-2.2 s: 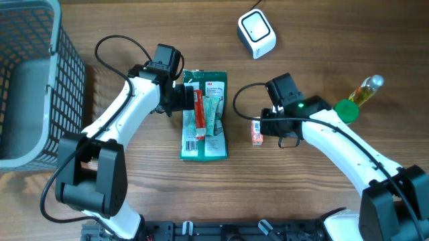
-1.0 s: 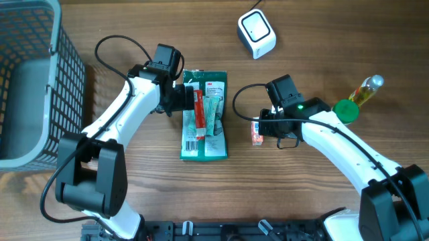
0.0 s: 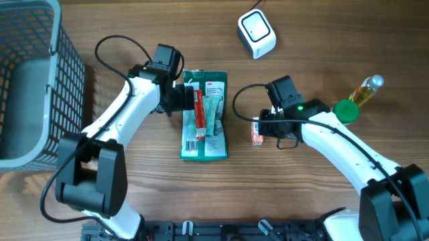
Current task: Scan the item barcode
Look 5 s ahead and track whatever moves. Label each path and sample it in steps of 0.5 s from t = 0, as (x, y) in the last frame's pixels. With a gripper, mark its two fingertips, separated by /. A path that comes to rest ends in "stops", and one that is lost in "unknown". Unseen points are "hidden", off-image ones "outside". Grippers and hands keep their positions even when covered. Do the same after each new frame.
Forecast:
small red tissue pack: (257, 131) (257, 131) (257, 131) (257, 131) (257, 131) (245, 133) stops
robot's right gripper: (267, 127)/(267, 127) (267, 130)/(267, 130) (267, 130)/(267, 130) (267, 130)/(267, 130) (265, 128)/(265, 128) (256, 128)/(258, 129) (252, 127)/(258, 129) (250, 126)/(257, 127) (245, 123)/(261, 126) stops

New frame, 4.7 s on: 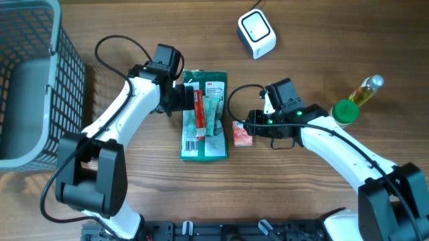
small red tissue pack: (243, 133) (243, 133) (243, 133) (243, 133) (243, 133) (243, 133) (243, 133) (241, 133) (242, 133) (244, 132) (253, 127)
robot's right gripper: (245, 125)/(260, 127) (244, 126)/(258, 128) (240, 128)/(256, 129) (241, 130)/(256, 131) (245, 132)/(256, 133) (246, 134)/(255, 135) (249, 135)/(249, 136) (246, 134)/(252, 136) (244, 133)/(253, 136) (247, 135)/(252, 137) (261, 128)/(267, 130)

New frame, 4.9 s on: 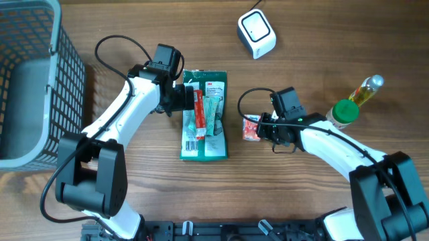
small red tissue pack: (252, 128) (256, 123) (259, 117) (257, 115) (256, 112) (260, 115) (261, 116) (259, 114) (242, 124) (243, 125) (248, 113)
robot's right gripper: (258, 129)/(264, 131) (262, 124)/(266, 125) (266, 118)/(266, 118) (249, 117)/(249, 117) (260, 114)/(260, 114) (270, 112)/(270, 112) (271, 114)/(271, 114) (269, 112)/(269, 112) (252, 123)/(252, 123) (251, 125)/(251, 125) (253, 128)/(253, 128)

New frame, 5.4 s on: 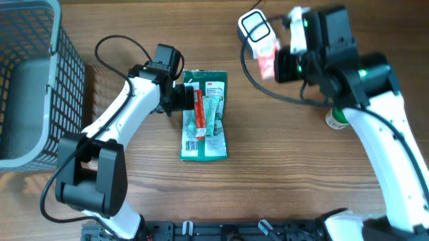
small red tissue pack: (267, 60) (261, 30) (257, 11) hidden hidden (294, 118) hidden hidden hidden hidden hidden
robot's left gripper: (159, 107)/(190, 104) (159, 107)/(190, 104) (159, 107)/(190, 104) (159, 107)/(190, 104) (159, 107)/(190, 104) (159, 107)/(190, 104) (157, 108)/(187, 105) (156, 106)/(187, 102) (150, 100)/(173, 94) (159, 97)/(162, 96) (156, 98)/(163, 96)
robot's right gripper: (280, 55)/(280, 55) (262, 19)/(262, 19) (263, 22)/(264, 21) (299, 64)/(299, 64) (290, 114)/(291, 113) (266, 87)/(281, 88) (209, 109)/(239, 112) stops

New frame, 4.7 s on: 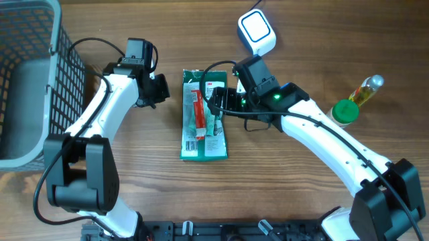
long red stick packet: (199, 114) (199, 114) (199, 114) (199, 114) (199, 114) (199, 114) (199, 114) (199, 114) (201, 115) (205, 116) (211, 123)
robot's left gripper: (158, 97)/(162, 96) (147, 102)/(170, 94) (144, 102)/(172, 93) stops
robot's right gripper: (209, 103)/(238, 108) (209, 114)/(239, 118) (209, 116)/(239, 120) (209, 116)/(239, 120) (209, 116)/(239, 120) (207, 119)/(234, 122) (202, 128)/(227, 130) (200, 129)/(221, 131) (193, 133)/(206, 134) (205, 134)/(205, 134) (214, 141)/(215, 141)

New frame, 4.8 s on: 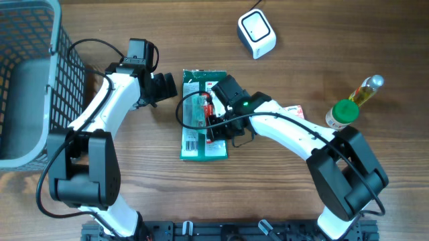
long red stick packet: (209, 118) (215, 130) (219, 137) (214, 121) (231, 116) (219, 104) (214, 96) (214, 95) (212, 94) (208, 91) (206, 90)
robot's left gripper: (144, 101)/(172, 91) (144, 101)/(172, 91) (144, 101)/(172, 91) (146, 101)/(175, 91) (194, 81)/(208, 73) (213, 80)/(215, 75) (222, 79)/(223, 78) (223, 77)/(223, 77) (221, 78)/(221, 78) (213, 72)/(213, 72) (213, 72)/(213, 72)
robot's right gripper: (209, 136)/(209, 136) (221, 148)/(222, 148) (225, 154)/(225, 153) (221, 144)/(221, 143) (233, 136)/(233, 136) (216, 122)/(216, 122) (214, 117)/(214, 117) (210, 110)/(216, 105) (212, 104)/(216, 101) (211, 110)/(213, 109) (210, 106)/(214, 105)

